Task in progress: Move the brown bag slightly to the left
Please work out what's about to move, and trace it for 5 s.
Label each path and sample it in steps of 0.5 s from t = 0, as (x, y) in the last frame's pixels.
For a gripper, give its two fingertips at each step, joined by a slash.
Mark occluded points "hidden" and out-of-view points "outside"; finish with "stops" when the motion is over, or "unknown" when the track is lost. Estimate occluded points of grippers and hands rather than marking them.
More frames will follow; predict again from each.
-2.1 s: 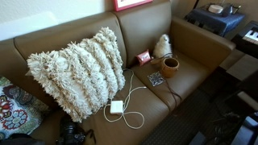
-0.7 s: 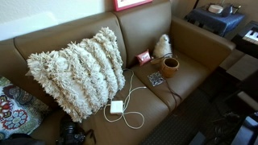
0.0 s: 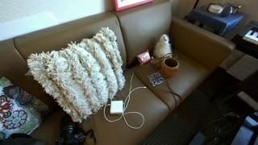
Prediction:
gripper: outside/(243, 98) outside/(247, 83) outside outside outside outside outside outside/(247, 27) (251, 29)/(219, 36) (227, 10)/(198, 15) (243, 2)/(211, 6)

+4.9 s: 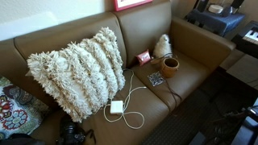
gripper: (235, 4)/(204, 8) (256, 4)/(224, 7) (256, 4)/(225, 8) (248, 7)/(214, 12) outside/(192, 3) outside/(193, 0) outside/(198, 3) (215, 0)/(192, 3) (205, 32)/(186, 35) (202, 49)/(185, 51) (204, 59)/(188, 62)

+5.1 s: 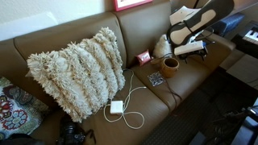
gripper: (203, 59)/(188, 62) (189, 46)/(175, 48) (187, 45)/(173, 47) (185, 52)/(172, 54) (177, 57)/(165, 58) (180, 63)/(168, 63) (182, 64)/(170, 65) (186, 65)/(173, 65) (188, 66)/(176, 66) stops

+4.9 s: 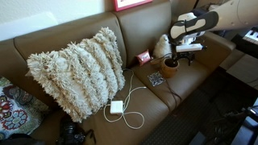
brown woven bag: (169, 67) (169, 67) (170, 68) (170, 68) (162, 68) (160, 67) stops
gripper: (189, 65)/(176, 66) (189, 64)/(177, 66) (198, 64)/(185, 67) (198, 63)/(185, 67) (186, 65)/(174, 65) (179, 65)/(168, 65) (171, 56)/(160, 56) (176, 61)/(164, 61) (184, 59)/(171, 60) (183, 61)/(170, 62) (185, 61)/(172, 63)

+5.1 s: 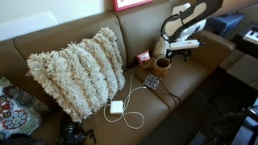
gripper: (184, 61)/(171, 62) (184, 60)/(170, 62) (183, 61)/(170, 62) (184, 66)/(172, 67) (186, 63)/(175, 65) (182, 63)/(170, 65) (175, 65)/(164, 67) (174, 65)/(163, 67) (174, 67)/(164, 69) (174, 70)/(164, 72) (174, 70)/(164, 72)

